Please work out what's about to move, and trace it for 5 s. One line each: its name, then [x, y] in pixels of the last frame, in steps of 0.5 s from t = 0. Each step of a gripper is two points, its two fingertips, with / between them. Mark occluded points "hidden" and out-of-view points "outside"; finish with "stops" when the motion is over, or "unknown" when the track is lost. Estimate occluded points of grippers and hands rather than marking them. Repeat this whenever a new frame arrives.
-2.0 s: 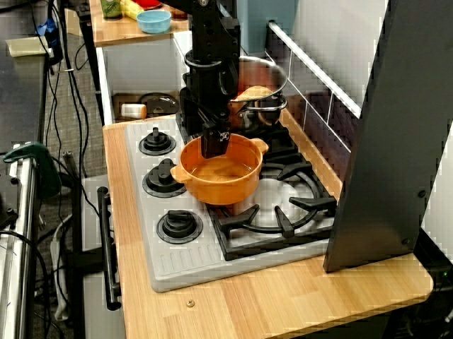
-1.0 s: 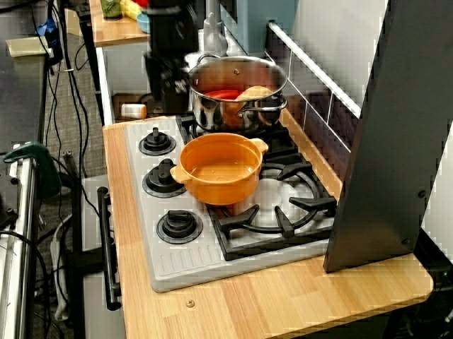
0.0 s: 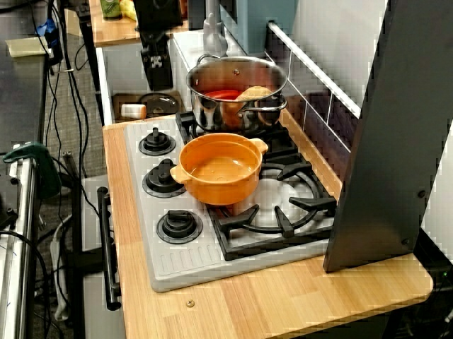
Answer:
orange two-handled pot: [219, 169] [219, 169] [219, 169] [219, 169] [219, 169] [219, 169] [218, 168] [220, 164] [236, 153] [253, 162] [264, 175]
black robot gripper: [161, 90]/[155, 81] [167, 110]/[154, 96] [182, 136]/[159, 118] [198, 147]/[173, 129] [204, 151]/[179, 132] [204, 154]/[184, 138] [202, 155]/[190, 145] [204, 155]/[197, 149] [216, 145]/[210, 139] [232, 152]/[226, 147] [243, 164]/[237, 159]

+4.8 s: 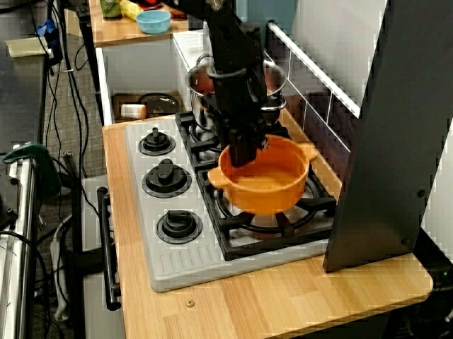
orange two-handled pot: [263, 174] [264, 176] [268, 179] [281, 177] [286, 175] stops
black robot gripper: [243, 164]/[236, 158] [245, 165]/[238, 159] [248, 169]/[242, 163] [261, 167]/[254, 161] [266, 164]/[259, 159] [269, 171]/[249, 156] [267, 159]/[241, 143] [260, 139]/[232, 125] [243, 115]/[218, 100] [235, 94]/[213, 81] [230, 85]/[211, 72]

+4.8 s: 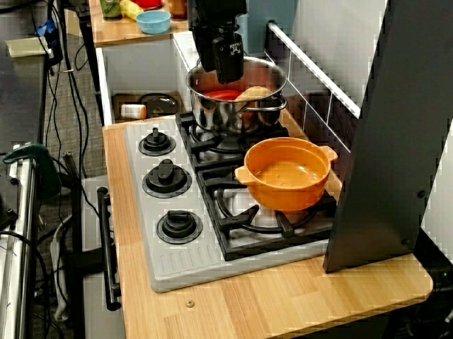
black robot gripper: [231, 82]/[210, 70] [230, 89]/[211, 75] [228, 96]/[213, 80] [234, 100]/[218, 85] [243, 103]/[225, 88] [240, 106]/[221, 91] [234, 111]/[215, 95] [227, 113]/[209, 97] [225, 117]/[207, 102] stops

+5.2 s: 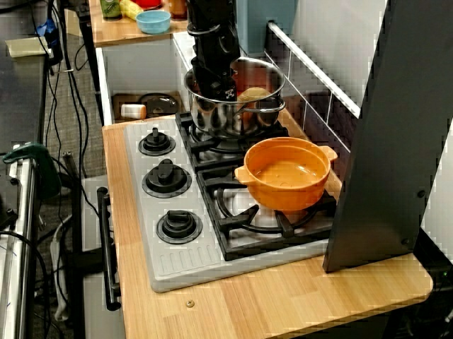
stainless steel pot: [235, 97] [237, 98] [240, 99] [242, 100] [243, 100] [244, 99] [241, 99] stops
toy chicken drumstick: [248, 101] [250, 102] [253, 103] [256, 104] [258, 104] [259, 105] [256, 105] stops
red toy pepper: [224, 97] [229, 98] [233, 98] [237, 98] [240, 97] [242, 97] [241, 97] [240, 96] hidden hidden hidden
black robot gripper: [226, 115]/[209, 100] [232, 118]/[214, 103] [237, 122]/[219, 106] [238, 122]/[221, 107] [236, 120]/[221, 106] [235, 119]/[220, 106] [235, 120]/[217, 105] [235, 119]/[217, 104] [239, 118]/[221, 104] [243, 117]/[225, 104] [243, 118]/[225, 104]

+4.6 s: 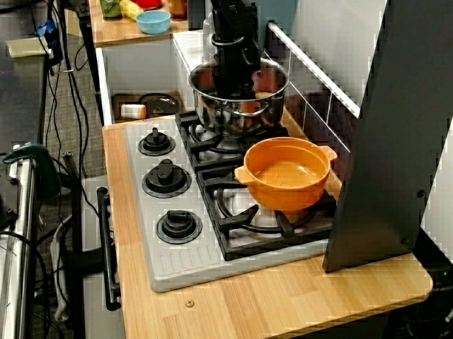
toy chicken drumstick: [253, 105] [256, 105] [258, 105] [259, 105] [258, 100] [256, 98] [254, 86] [250, 75] [246, 64] [249, 91] hidden
black robot gripper: [243, 117]/[226, 104] [243, 118]/[225, 105] [242, 118]/[225, 105] [240, 118]/[225, 106] [236, 114]/[227, 105] [233, 112]/[226, 105] [233, 106]/[226, 99] [228, 94]/[221, 88] [224, 85]/[217, 79] [221, 76]/[216, 72] [219, 74]/[214, 70]

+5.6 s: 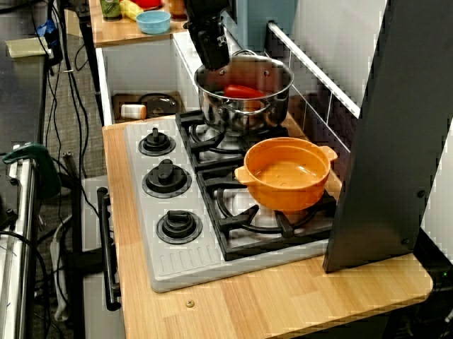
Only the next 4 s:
black robot gripper: [219, 69]/[214, 64] [222, 71]/[206, 62] [221, 71]/[209, 59] [218, 73]/[218, 59] [221, 80]/[232, 64] [230, 87]/[243, 70] [236, 91]/[250, 74] [241, 95]/[255, 78] [238, 98]/[253, 82]

